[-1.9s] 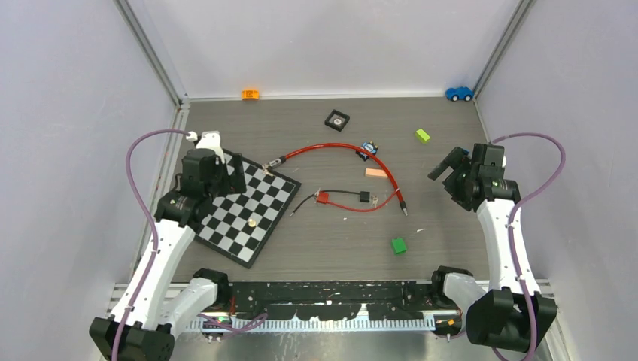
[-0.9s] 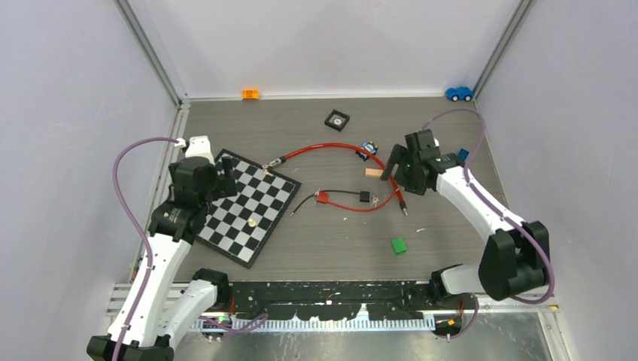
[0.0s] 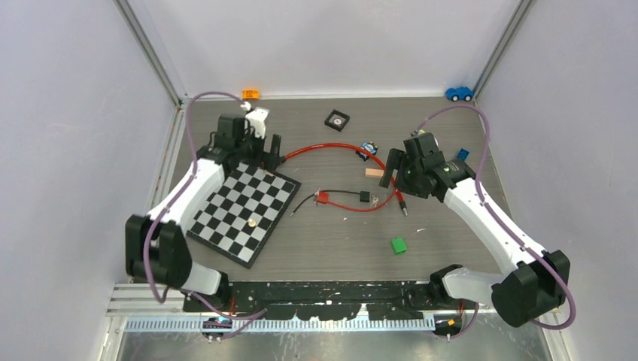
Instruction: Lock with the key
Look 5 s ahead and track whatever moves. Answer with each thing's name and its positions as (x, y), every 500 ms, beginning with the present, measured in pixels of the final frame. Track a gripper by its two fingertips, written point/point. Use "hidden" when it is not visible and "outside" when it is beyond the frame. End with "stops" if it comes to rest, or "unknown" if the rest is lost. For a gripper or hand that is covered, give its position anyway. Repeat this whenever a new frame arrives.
thick red cable lock: (347, 163) (347, 163) (347, 163) (347, 163) (347, 162) (352, 156) (360, 154) (377, 175) (392, 189) (396, 192) (394, 186)
small metal keys: (265, 169) (265, 169) (265, 169) (265, 169) (267, 173) (283, 166) (294, 177) (310, 191) hidden hidden hidden
robot's left gripper: (253, 153)/(279, 161) (275, 141)/(291, 155) (278, 153)/(291, 166) (286, 153)/(293, 161) (291, 155)/(294, 157) (304, 139)/(305, 140) (315, 149)/(317, 150) (333, 166)/(334, 168) (344, 176)/(346, 178) stops
robot's right gripper: (382, 185)/(407, 191) (385, 194)/(410, 201) (385, 195)/(410, 202) (386, 196)/(411, 203) (389, 197)/(414, 204) (394, 184)/(418, 194) (382, 149)/(393, 169) (360, 147)/(367, 169) (356, 151)/(361, 170) (351, 159)/(355, 170) (352, 163)/(353, 166)

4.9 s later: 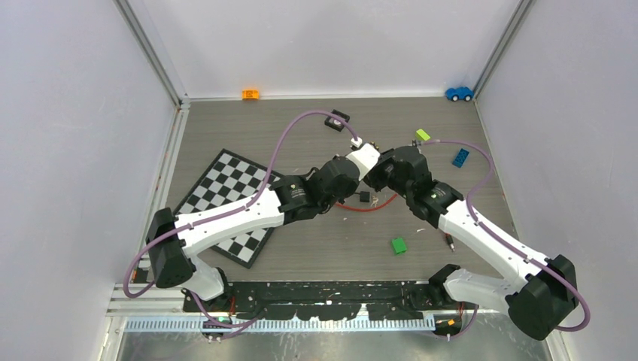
thick red cable lock: (395, 191) (393, 173) (390, 157) (390, 154) (392, 154) (390, 154) (391, 154) (392, 155) (392, 156) (394, 159) (391, 167)
small metal keys: hidden hidden (346, 213) (346, 215) (345, 217) (344, 221) (343, 225) (344, 227) (345, 228) (343, 224) (341, 219)
robot's left gripper: (344, 176)/(345, 177) (331, 160)/(359, 185) (321, 167)/(337, 198) (334, 189)/(345, 219) (342, 187)/(349, 218) (350, 190)/(353, 221) (358, 199)/(358, 218) (357, 205)/(357, 221) (357, 209)/(357, 218) (358, 209)/(358, 217) (343, 190)/(346, 198)
robot's right gripper: (352, 163)/(353, 166) (360, 161)/(361, 164) (356, 156)/(358, 156) (357, 155)/(359, 154) (358, 162)/(359, 160) (359, 165)/(359, 162) (359, 165)/(359, 163) (360, 166)/(359, 163) (361, 167)/(361, 164) (361, 169)/(361, 166) (364, 169)/(367, 160)

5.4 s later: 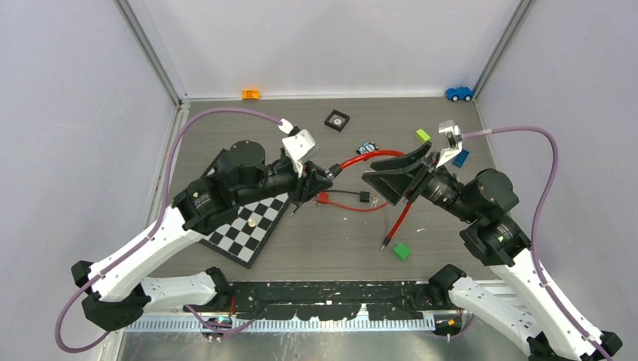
thick red cable lock: (383, 182) (353, 187) (352, 188) (351, 188) (350, 188) (353, 175) (358, 153) (362, 140) (365, 134) (368, 129) (371, 123)
small metal keys: hidden hidden hidden hidden hidden hidden (313, 206) (315, 204) (319, 198) (322, 193) (326, 187)
robot's left gripper: (326, 172)/(331, 180) (313, 159)/(320, 165) (312, 160)/(319, 166) (312, 164)/(319, 170) (314, 167)/(320, 173) (305, 172)/(312, 177) (314, 186)/(320, 191) (317, 183)/(322, 188) (326, 174)/(330, 181) (336, 169)/(340, 177) (336, 160)/(340, 168)
robot's right gripper: (364, 173)/(371, 162) (381, 181)/(397, 181) (373, 227)/(389, 232) (359, 230)/(370, 235) (359, 222)/(360, 222) (372, 214)/(372, 215) (379, 172)/(380, 172) (395, 158)/(396, 158) (396, 133)/(397, 134) (400, 118)/(400, 119) (397, 118)/(397, 118)

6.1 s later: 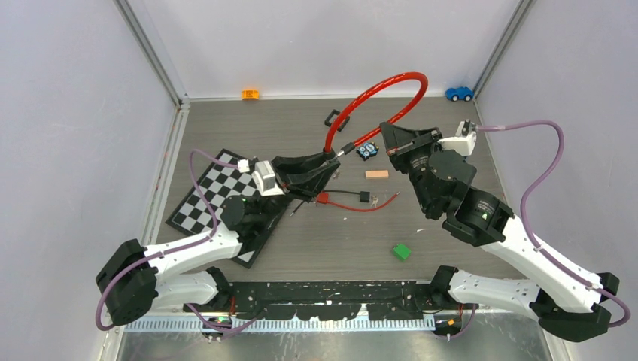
thick red cable lock: (378, 112) (369, 116) (370, 124) (388, 139) (368, 167) (309, 208) (284, 222) (287, 213) (291, 205) (294, 196) (298, 188)
small metal keys: (334, 176) (329, 169) (326, 165) hidden hidden (359, 202) (358, 195) (355, 181) (353, 167) (351, 153) (349, 139)
robot's left gripper: (331, 151)/(336, 159) (327, 145)/(333, 152) (325, 145)/(332, 151) (338, 160)/(343, 168) (325, 150)/(331, 156) (320, 147)/(321, 148) (315, 147)/(321, 151) (301, 149)/(326, 161) (315, 184)/(336, 198) (336, 203)/(357, 219) (342, 215)/(362, 235)
robot's right gripper: (383, 127)/(383, 128) (376, 136)/(377, 136) (357, 138)/(358, 138) (349, 145)/(349, 145) (350, 151)/(352, 151) (360, 163)/(366, 165) (364, 176)/(371, 179) (368, 181)/(376, 185) (380, 183)/(390, 190) (391, 185)/(401, 192) (395, 184)/(405, 192)

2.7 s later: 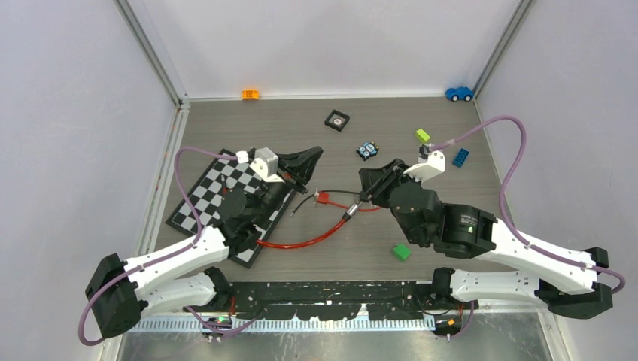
thick red cable lock: (282, 226) (286, 218) (289, 209) (292, 201) (296, 192) (299, 184) (303, 175) (306, 167) (309, 158) (313, 149) (316, 142)
small metal keys: (359, 202) (357, 188) (354, 174) (352, 161) (350, 147) (348, 133) (346, 119) (343, 105) (341, 91) (339, 77) (337, 65)
robot's left gripper: (320, 147)/(320, 148) (306, 145)/(323, 153) (304, 165)/(329, 178) (326, 194)/(345, 207) (339, 214)/(359, 232) (341, 212)/(360, 232) (348, 219)/(351, 222) (339, 211)/(342, 215) (322, 155)/(328, 159) (311, 85)/(318, 89) (326, 93)/(333, 97)
robot's right gripper: (362, 171)/(369, 173) (365, 177)/(373, 180) (370, 183)/(380, 189) (388, 183)/(398, 190) (393, 185)/(403, 192) (396, 185)/(406, 193) (397, 186)/(405, 193) (398, 187)/(411, 196) (369, 181)/(387, 182) (338, 195)/(352, 200) (333, 187)/(342, 199)

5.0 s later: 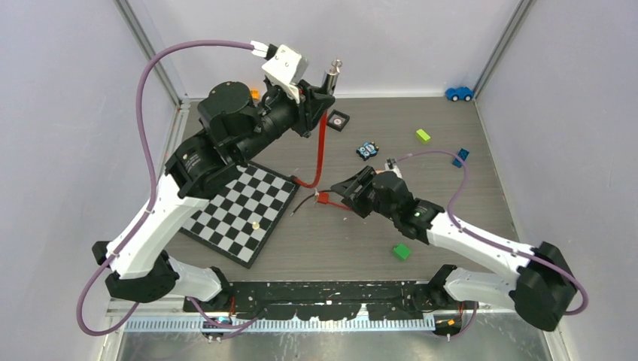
thick red cable lock: (316, 142) (315, 149) (314, 156) (313, 163) (311, 170) (310, 177) (309, 184) (308, 191) (307, 198) (305, 205) (300, 215)
small metal keys: (337, 64) (337, 77) (337, 89) (337, 102) (337, 115) (337, 127) (337, 140) (337, 153) (337, 166) (337, 180) (339, 196)
robot's left gripper: (326, 91)/(333, 96) (325, 131)/(331, 136) (327, 147)/(332, 152) (327, 158)/(332, 162) (328, 160)/(332, 164) (327, 161)/(334, 168) (328, 173)/(341, 190) (332, 186)/(336, 195) (333, 184)/(337, 192) (319, 180)/(324, 187) (313, 185)/(318, 194)
robot's right gripper: (334, 187)/(343, 199) (354, 153)/(370, 157) (345, 172)/(359, 168) (340, 163)/(348, 155) (332, 153)/(340, 151) (333, 151)/(334, 151) (327, 159)/(329, 156) (327, 177)/(326, 172) (327, 181)/(327, 175) (336, 186)/(337, 182) (347, 199)/(351, 185)

